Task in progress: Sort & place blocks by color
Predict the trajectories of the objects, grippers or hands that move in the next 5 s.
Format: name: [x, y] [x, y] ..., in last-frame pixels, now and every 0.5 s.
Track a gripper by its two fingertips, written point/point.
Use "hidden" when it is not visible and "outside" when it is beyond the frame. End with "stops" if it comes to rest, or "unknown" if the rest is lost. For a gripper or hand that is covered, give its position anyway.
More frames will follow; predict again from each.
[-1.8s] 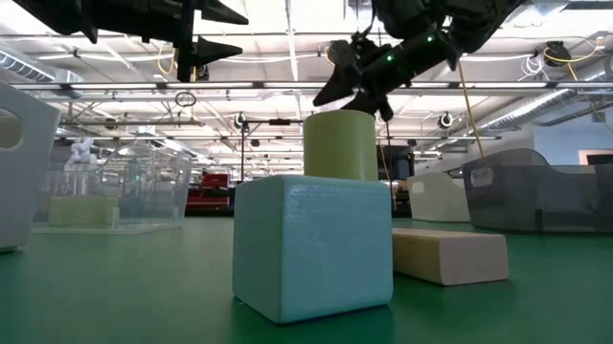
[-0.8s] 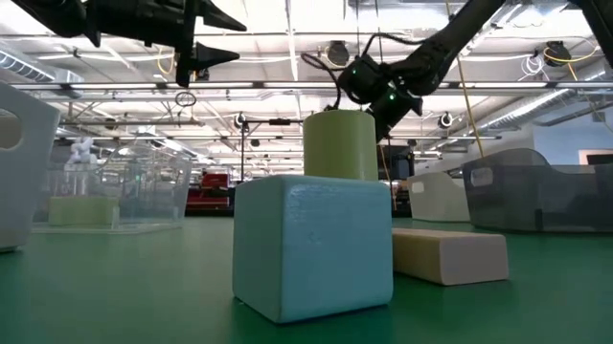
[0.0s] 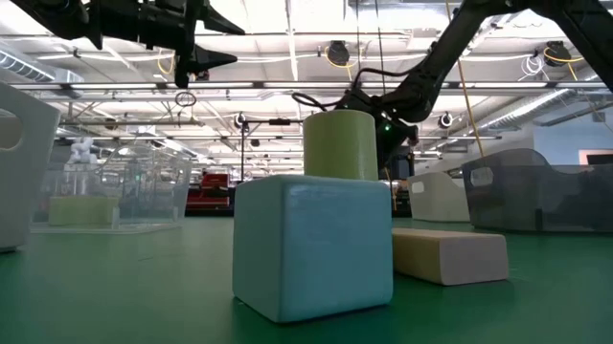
teal cube: hidden hidden [329, 69] [428, 76] [534, 123] [555, 180] [556, 214] stops
robot's left gripper: [238, 58]/[244, 33] [238, 59]/[244, 34] [237, 63]/[244, 38] [238, 65]/[245, 41] [237, 71]/[244, 47] [236, 74]/[244, 50] [236, 77]/[244, 53] [239, 73]/[246, 46] [243, 57]/[245, 25] [240, 42]/[241, 3] [233, 28]/outside
robot's right gripper: [321, 223]/[327, 220] [317, 192]/[321, 192] [319, 83]/[323, 88] [418, 68]/[425, 80] [548, 115]/[559, 121] [568, 142]/[586, 148] [496, 95]/[509, 123] [386, 56]/[390, 85] [332, 113]/[333, 128] [300, 160]/[306, 167] [307, 227]/[318, 227]

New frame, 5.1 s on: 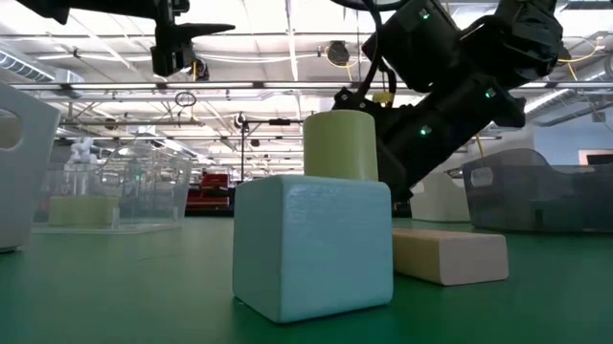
robot's left gripper: [232, 26]/outside [229, 24]/outside outside outside outside outside outside outside outside outside outside
robot's right gripper: [307, 229]/[318, 229] [291, 169]/[298, 176] outside outside outside outside outside outside [338, 4]/[336, 37] [326, 94]/[327, 115] [291, 158]/[295, 163]

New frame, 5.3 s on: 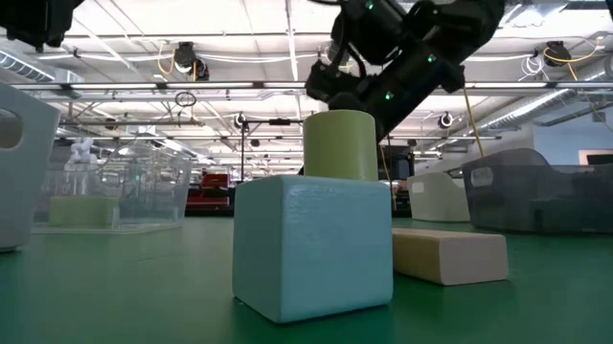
blue block: hidden hidden hidden hidden hidden [303, 172] [323, 108] [372, 91] [431, 133] [468, 172] hidden
robot's left gripper: outside outside outside outside outside outside [238, 61]/outside [290, 78]/[290, 35] [295, 53]/[297, 45] [284, 69]/[297, 58] [269, 90]/[290, 67]
robot's right gripper: [293, 183]/[298, 184] [297, 196]/[302, 196] [302, 201]/[304, 200] [311, 209]/[309, 207] [310, 233]/[307, 232] [304, 222]/[305, 224] [314, 106]/[317, 111] [366, 60]/[374, 59] [426, 119]/[435, 116] [455, 179]/[466, 177] [445, 185]/[464, 186]

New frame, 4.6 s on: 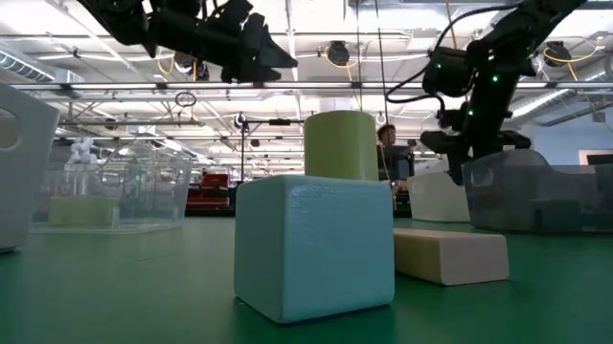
small dark block: hidden hidden hidden hidden hidden hidden hidden hidden [357, 97] [425, 131] [464, 167]
robot's left gripper: [281, 75]/[295, 63] [264, 93]/[286, 69] [263, 90]/[283, 61] [266, 88]/[285, 56] [270, 83]/[290, 51] [272, 82]/[292, 49] [274, 80]/[294, 47] [276, 77]/[297, 43] stops
robot's right gripper: [454, 184]/[466, 183] [437, 174]/[456, 176] [374, 125]/[386, 133] [327, 147]/[336, 156] [314, 206]/[323, 209] [315, 225]/[325, 223] [319, 221]/[325, 220] [317, 187]/[321, 187] [353, 103]/[358, 103] [429, 137]/[434, 135] [468, 176]/[475, 174]

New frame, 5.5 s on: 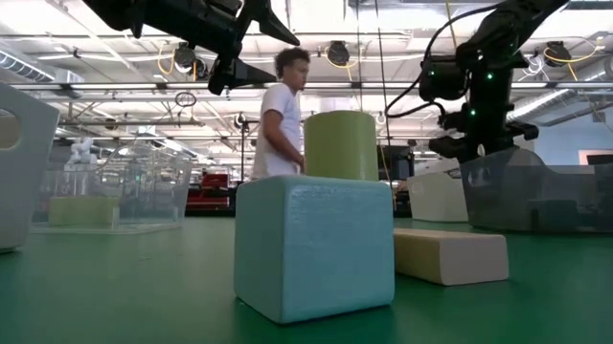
robot's left gripper: [276, 77]/[297, 42] [276, 77]/[297, 43] [276, 77]/[297, 43] [285, 69]/[302, 25] [287, 33]/outside outside outside outside outside outside outside
robot's right gripper: [470, 184]/[485, 180] [400, 107]/[414, 117] [364, 47]/[371, 71] [382, 9]/[375, 42] outside/[369, 7] outside outside/[322, 49] outside/[298, 57] [287, 12]/[272, 76] [312, 80]/[294, 130] [312, 106]/[301, 135]

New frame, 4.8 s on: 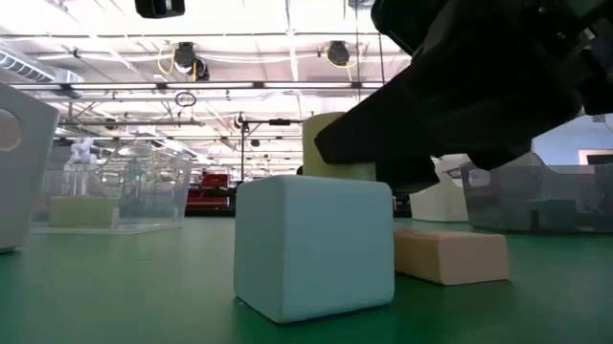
green cylinder: [340, 194] [318, 132] hidden hidden [300, 16] [296, 31] [270, 55] [239, 81] [194, 107] [106, 147] [88, 205]
robot's left gripper: outside outside outside [275, 7]/outside [289, 40]/outside [292, 45]/[301, 23] [295, 44]/[299, 33] [285, 77]/[291, 66] [182, 116]/[188, 105] [94, 145]/[103, 138] [71, 169]/[100, 157]
robot's right gripper: [315, 96]/[299, 139] [298, 82]/[289, 109] outside outside outside/[298, 13] [290, 17]/[294, 31] [290, 16]/[296, 36] [320, 49]/[336, 70] [314, 119]/[333, 134] [306, 160]/[323, 169] [304, 171]/[320, 172]

